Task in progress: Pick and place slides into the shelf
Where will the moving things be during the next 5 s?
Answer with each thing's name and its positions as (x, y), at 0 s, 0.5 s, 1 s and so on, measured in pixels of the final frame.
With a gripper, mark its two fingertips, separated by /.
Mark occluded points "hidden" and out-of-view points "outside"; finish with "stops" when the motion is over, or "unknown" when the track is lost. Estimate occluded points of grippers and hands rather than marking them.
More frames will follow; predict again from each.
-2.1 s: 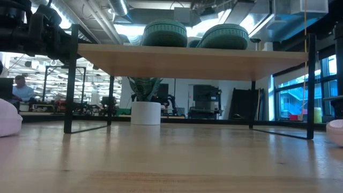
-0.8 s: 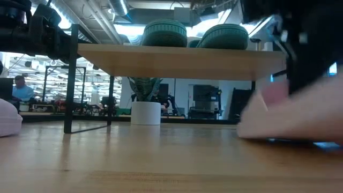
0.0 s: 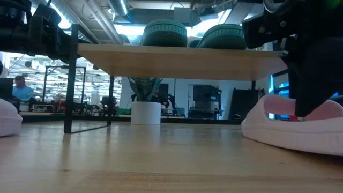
pink slide: (305, 128) (303, 128) (303, 128) (303, 128) (303, 128) (296, 127) (278, 123) (264, 120) (253, 120) stops
robot's right gripper: (296, 113)/(291, 105) (290, 99)/(283, 89) (306, 79)/(294, 72) outside outside outside outside (312, 141)/(296, 129) (311, 138)/(296, 126) outside outside

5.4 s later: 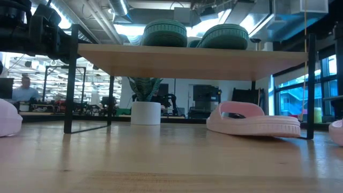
pink slide: (338, 132) (338, 132) hidden hidden hidden (216, 58) (227, 81) (229, 100) (233, 111) (235, 122) (236, 129)
robot's right gripper: outside outside outside outside outside (190, 71)/(190, 71) (200, 88)/(200, 88) (202, 89)/(203, 87) (205, 92)/(205, 89) (205, 95)/(206, 92) (204, 99)/(206, 89)

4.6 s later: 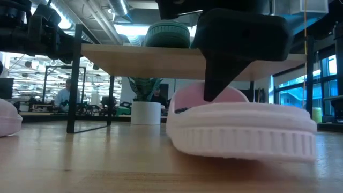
pink slide: (236, 124) (236, 130) (236, 130) (236, 130) (236, 130) (229, 128) (211, 123) (205, 120) (203, 120) stops
robot's right gripper: (204, 95)/(205, 92) (204, 97)/(206, 87) (207, 25)/(209, 41) outside/(177, 45) (204, 31)/(219, 114) (225, 107)/(226, 126) (210, 127)/(216, 125) (205, 126)/(212, 121) (198, 110)/(206, 108) (146, 14)/(158, 30) outside

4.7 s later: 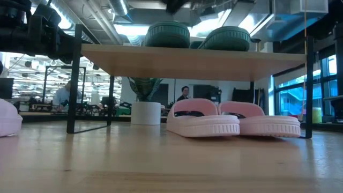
robot's left gripper: (96, 50)/(93, 46) (96, 50)/(93, 46) (96, 50)/(93, 46) (96, 48)/(94, 44) (96, 41)/(94, 36) (96, 40)/(93, 34) (95, 4)/outside outside outside outside outside
robot's right gripper: outside/(168, 5) outside outside outside/(269, 1) (283, 9)/(277, 18) (286, 6)/(279, 13) (286, 11)/(279, 17) (287, 17)/(279, 23) (287, 19)/(279, 26) stops

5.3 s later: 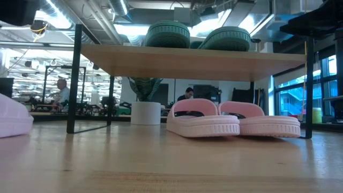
pink slide: (12, 118) (13, 118) (15, 118) (17, 118) (24, 93) (62, 51) (118, 51) (166, 70) (169, 80) (142, 83) (141, 99)
robot's left gripper: outside outside outside (1, 93)/outside (22, 77)/(21, 77) outside (129, 45)/(129, 45) (159, 83)/(159, 83) (163, 82)/(163, 82) (165, 83)/(165, 84) (166, 82)/(165, 85)

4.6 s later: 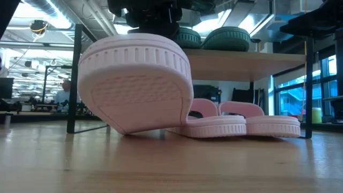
pink slide: (136, 84) (142, 103) (148, 123) (150, 127) (150, 127) (149, 124) (148, 121) (141, 117) stops
robot's left gripper: (166, 83)/(165, 84) (166, 82)/(165, 84) (184, 44)/(185, 28) outside (150, 114)/(133, 83) (152, 127)/(143, 119) (168, 127)/(164, 129) (158, 128)/(154, 131) (163, 47)/(159, 40) outside outside
robot's right gripper: (287, 20)/(279, 26) (287, 20)/(279, 26) (287, 20)/(279, 26) (287, 20)/(279, 26) (287, 20)/(279, 26) (287, 20)/(279, 26) (287, 20)/(279, 26) (287, 20)/(279, 26) (287, 18)/(279, 25) (287, 18)/(279, 24) (286, 9)/(278, 16)

